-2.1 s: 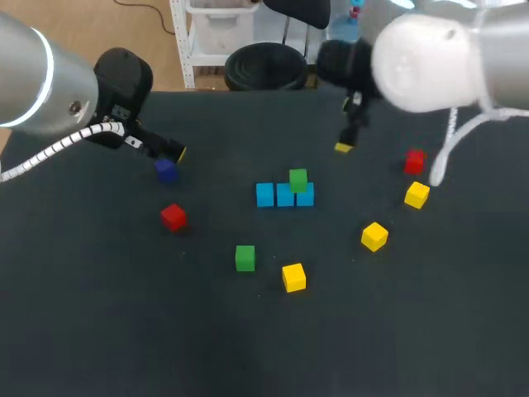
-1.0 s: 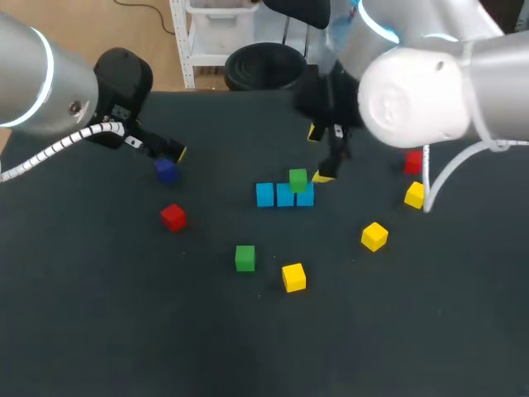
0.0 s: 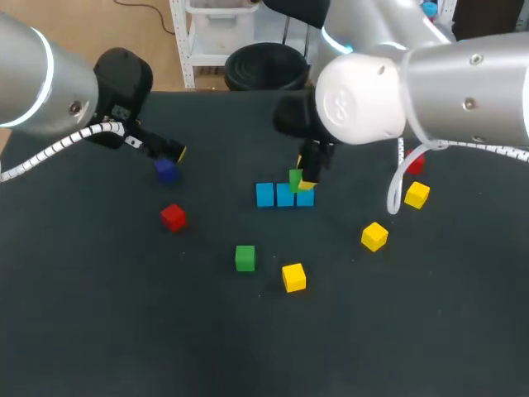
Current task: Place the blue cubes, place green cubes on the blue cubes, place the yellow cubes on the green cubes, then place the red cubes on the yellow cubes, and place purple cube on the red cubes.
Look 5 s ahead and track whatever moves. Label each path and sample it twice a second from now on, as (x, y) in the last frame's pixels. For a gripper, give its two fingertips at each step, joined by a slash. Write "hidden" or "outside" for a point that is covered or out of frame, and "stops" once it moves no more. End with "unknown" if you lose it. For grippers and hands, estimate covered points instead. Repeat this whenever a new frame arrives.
robot's left gripper: (135, 128)/(178, 153) (135, 128)/(178, 153) (135, 128)/(178, 153) (135, 128)/(178, 153) (135, 128)/(178, 153) (135, 128)/(178, 153) (135, 128)/(178, 153) (135, 128)/(178, 153) (135, 128)/(178, 153) (135, 128)/(178, 153) (169, 160)/(199, 201)
robot's right gripper: (304, 187)/(302, 172) (305, 188)/(304, 176) (303, 186)/(302, 174) (303, 188)/(302, 176) (304, 187)/(303, 176) (306, 194)/(303, 170) (316, 172)/(316, 138) (365, 134)/(370, 97) (407, 109)/(421, 68) (412, 115)/(428, 76) (413, 115)/(428, 75)

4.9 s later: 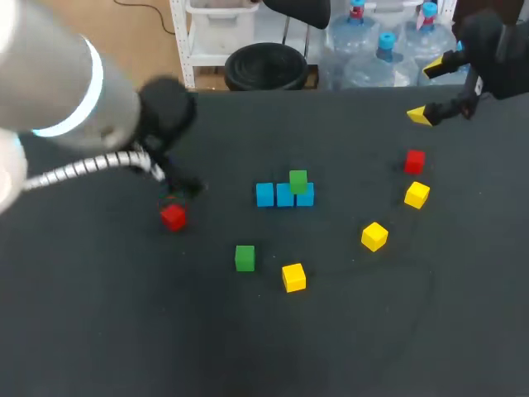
green cube: (246, 258) (246, 258) (246, 258) (246, 258) (246, 258) (246, 258) (246, 258) (245, 258) (244, 258) (249, 239) (257, 210)
robot's left gripper: (165, 147)/(198, 186) (198, 203)/(210, 254) (243, 218)/(232, 269) (256, 235)/(233, 274) (242, 231)/(235, 269) (242, 236)/(244, 282) (245, 237)/(243, 283) (243, 235)/(240, 279) (242, 248)/(240, 265) (234, 224)/(236, 238) (246, 185)/(248, 198)

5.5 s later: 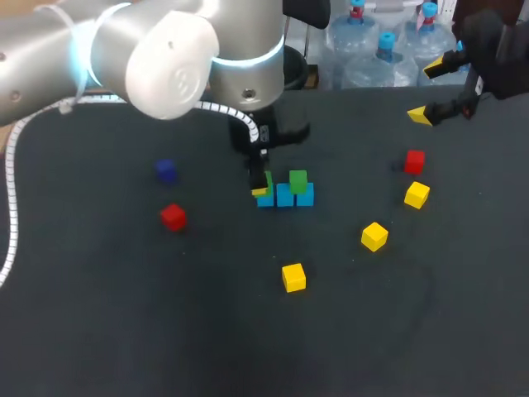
robot's left gripper: (256, 177)/(258, 190) (264, 172)/(265, 185) (266, 172)/(267, 185) (267, 175)/(267, 188) (266, 175)/(267, 188) (266, 176)/(267, 189) (267, 175)/(267, 188) (268, 175)/(269, 191) (268, 164)/(270, 199) (269, 171)/(270, 191) (268, 174)/(269, 187)

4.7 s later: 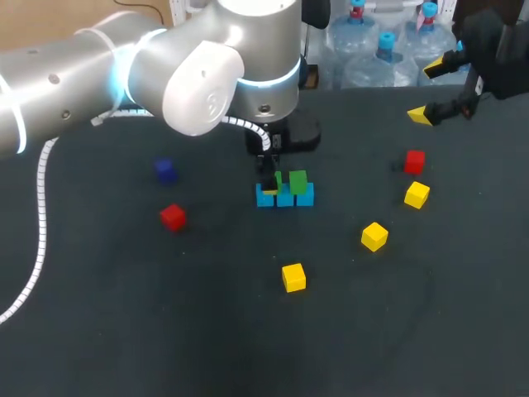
robot's left gripper: (269, 171)/(269, 191) (268, 174)/(268, 187) (266, 175)/(267, 188) (266, 174)/(266, 191) (269, 158)/(273, 194) (241, 140)/(251, 178) (206, 145)/(225, 184) (221, 163)/(230, 206) (240, 179)/(253, 225) (255, 206)/(265, 251) (271, 225)/(282, 267)

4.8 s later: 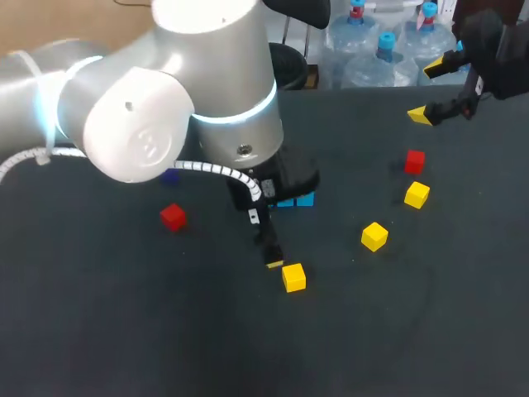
yellow cube: (294, 278) (294, 278) (294, 278) (294, 278) (293, 275) (280, 241) (282, 199) (282, 184) (286, 169) stops
robot's left gripper: (264, 217)/(274, 260) (274, 233)/(287, 275) (281, 250)/(292, 293) (289, 252)/(300, 293) (290, 257)/(296, 279) (281, 228)/(283, 243) (281, 184)/(284, 200) (282, 170)/(283, 186) (288, 156)/(288, 170) stops

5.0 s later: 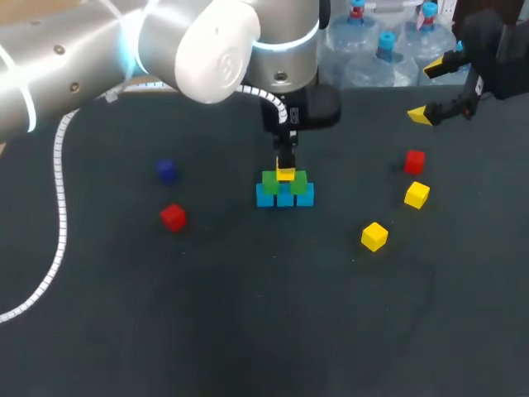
robot's left gripper: (287, 157)/(288, 170) (285, 156)/(285, 168) (284, 157)/(284, 169) (286, 158)/(287, 170) (287, 158)/(287, 170) (286, 158)/(287, 171) (287, 159)/(287, 171) (286, 150)/(287, 182) (283, 132)/(286, 169) (246, 117)/(260, 154) (226, 131)/(240, 173)

